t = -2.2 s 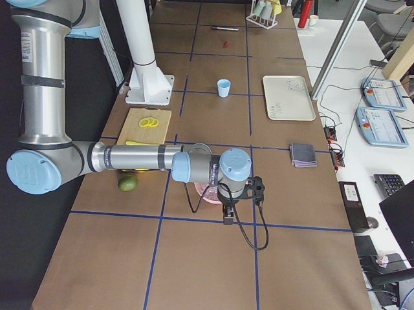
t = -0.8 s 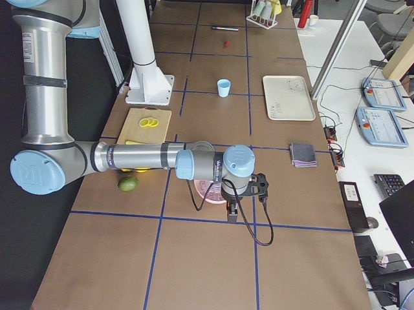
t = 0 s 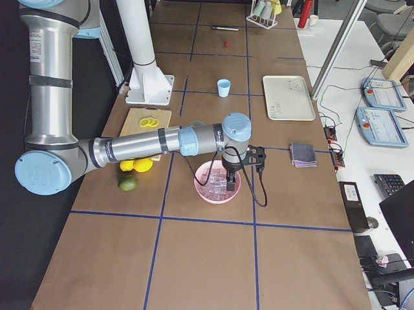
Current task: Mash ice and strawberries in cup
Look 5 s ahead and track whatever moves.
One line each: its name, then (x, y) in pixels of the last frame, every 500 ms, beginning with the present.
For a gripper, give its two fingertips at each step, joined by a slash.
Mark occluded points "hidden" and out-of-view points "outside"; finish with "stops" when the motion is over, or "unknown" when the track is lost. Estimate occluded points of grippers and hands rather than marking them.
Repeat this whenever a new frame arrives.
clear ice cube: (213, 181) (213, 181) (213, 181) (213, 181) (213, 181) (213, 181) (213, 181) (215, 176) (222, 161) (228, 143) (232, 102)
robot's right gripper: (231, 168)/(230, 188) (227, 161)/(225, 179) (222, 159)/(219, 177) (220, 163)/(215, 179) (216, 168)/(212, 184) (215, 171)/(211, 185) (214, 173)/(211, 186) (216, 174)/(214, 180) (218, 168)/(217, 172) (231, 139)/(230, 143) (236, 94)/(235, 97)

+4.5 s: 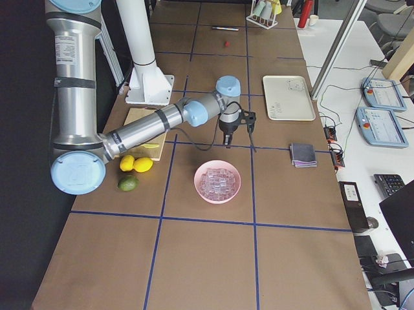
clear ice cube: (228, 147) (231, 105) (231, 86) (227, 82) (225, 79) (225, 80) (225, 80) (225, 81) hidden hidden hidden
robot's right gripper: (229, 143)/(228, 147) (236, 96)/(236, 99) (231, 81)/(231, 83) (226, 77)/(225, 80) (226, 78)/(225, 80) (226, 78)/(226, 80) (227, 78)/(226, 81) (227, 76)/(225, 82) (228, 73)/(225, 82) (233, 73)/(230, 84) (231, 95)/(230, 108)

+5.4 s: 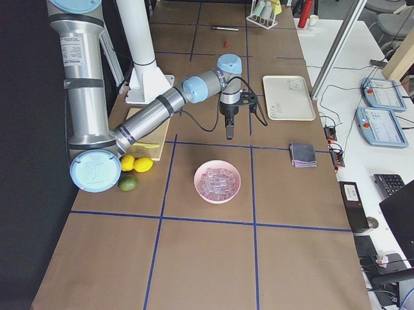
clear ice cube: (217, 192) (217, 192) (217, 192) (217, 192) (217, 192) (217, 192) (216, 192) (215, 186) (213, 181) (212, 173) (223, 132)
robot's right gripper: (229, 124)/(229, 139) (222, 145)/(223, 162) (222, 164)/(222, 181) (219, 172)/(219, 189) (217, 175)/(217, 192) (216, 179)/(216, 192) (215, 183)/(215, 194) (215, 184)/(215, 194) (215, 185)/(215, 189) (211, 170)/(211, 174) (229, 135)/(229, 138)

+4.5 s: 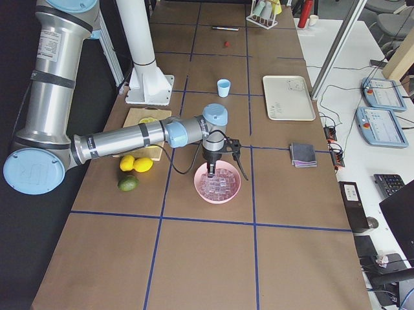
clear ice cube: (211, 176) (222, 135) (233, 97) (229, 89) (225, 81) hidden hidden hidden hidden hidden hidden
robot's right gripper: (211, 172)/(211, 176) (228, 138)/(228, 142) (231, 92)/(231, 95) (226, 74)/(225, 76) (224, 75)/(224, 77) (224, 78)/(224, 80) (224, 79)/(223, 81) (225, 75)/(223, 82) (226, 72)/(223, 81) (231, 73)/(229, 84) (231, 93)/(230, 107)

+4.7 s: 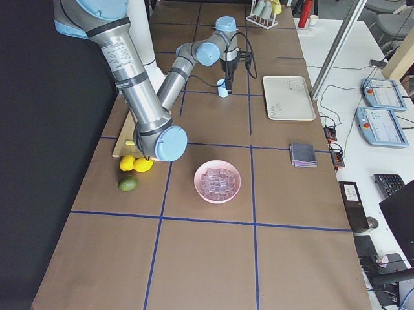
clear ice cube: (223, 185) (223, 185) (223, 185) (223, 185) (223, 185) (223, 185) (223, 184) (223, 184) (225, 161) (227, 130) (230, 98)
robot's right gripper: (232, 80)/(230, 92) (230, 112)/(230, 127) (224, 148)/(224, 165) (227, 170)/(226, 187) (222, 172)/(221, 189) (222, 174)/(221, 187) (226, 173)/(225, 187) (224, 176)/(223, 187) (225, 177)/(225, 181) (231, 143)/(231, 147) (234, 96)/(233, 99)

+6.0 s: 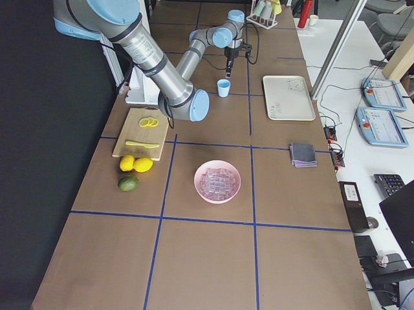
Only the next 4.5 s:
robot's left gripper: outside outside outside outside outside outside (229, 12)/(229, 18) (228, 32)/(228, 38) (226, 40)/(226, 46) (225, 42)/(225, 47)
robot's right gripper: (229, 74)/(228, 77) (226, 76)/(226, 78) (225, 76)/(225, 79) (226, 74)/(225, 79) (228, 68)/(226, 77) (239, 68)/(237, 79) (253, 98)/(255, 112) (252, 134)/(257, 151) (243, 152)/(247, 171) (243, 153)/(247, 172)

